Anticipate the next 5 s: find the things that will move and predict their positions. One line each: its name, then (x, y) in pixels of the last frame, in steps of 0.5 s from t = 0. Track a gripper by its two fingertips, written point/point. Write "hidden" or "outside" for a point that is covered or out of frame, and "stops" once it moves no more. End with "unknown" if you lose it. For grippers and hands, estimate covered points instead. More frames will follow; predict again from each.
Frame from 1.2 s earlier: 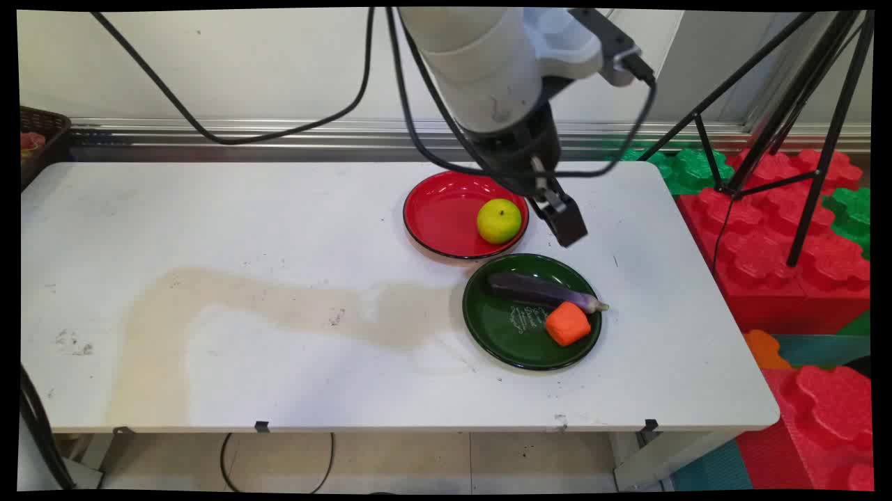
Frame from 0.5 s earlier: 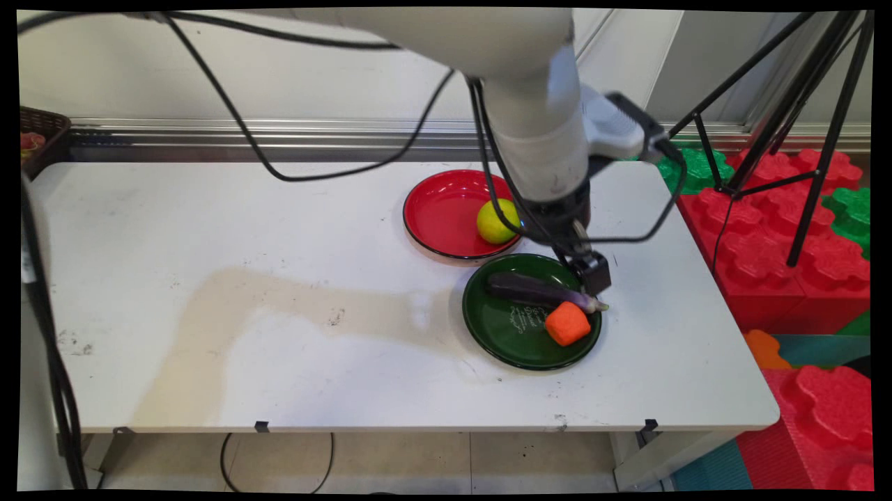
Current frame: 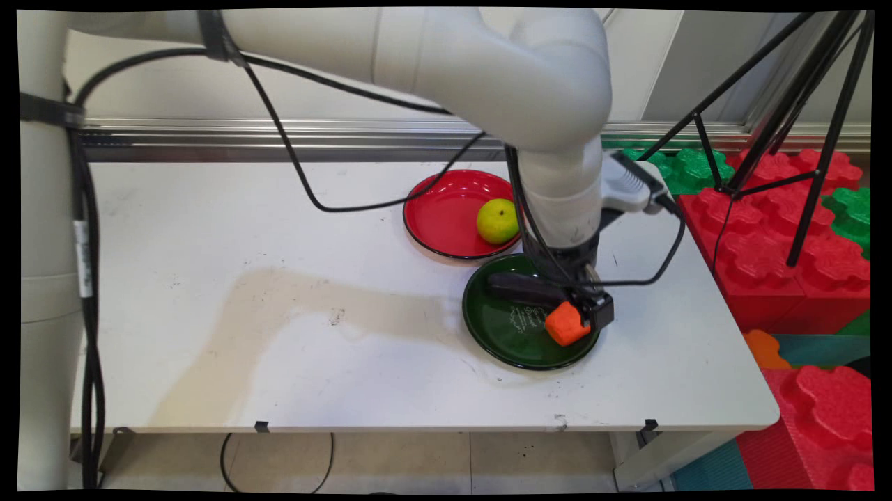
orange carrot piece: (567, 324) (567, 324) (567, 324) (565, 324) (556, 306) (532, 247) (499, 190) (473, 196) (447, 203) (438, 214) (445, 226)
robot gripper: (598, 326)/(569, 289) (598, 344)/(566, 305) (591, 347)/(561, 310) (581, 337)/(560, 311) (571, 319)/(550, 293) (550, 260)/(528, 235) (517, 202)/(497, 178) (488, 209)/(472, 185) (460, 216)/(447, 191) (448, 228)/(438, 202) (454, 241)/(444, 214)

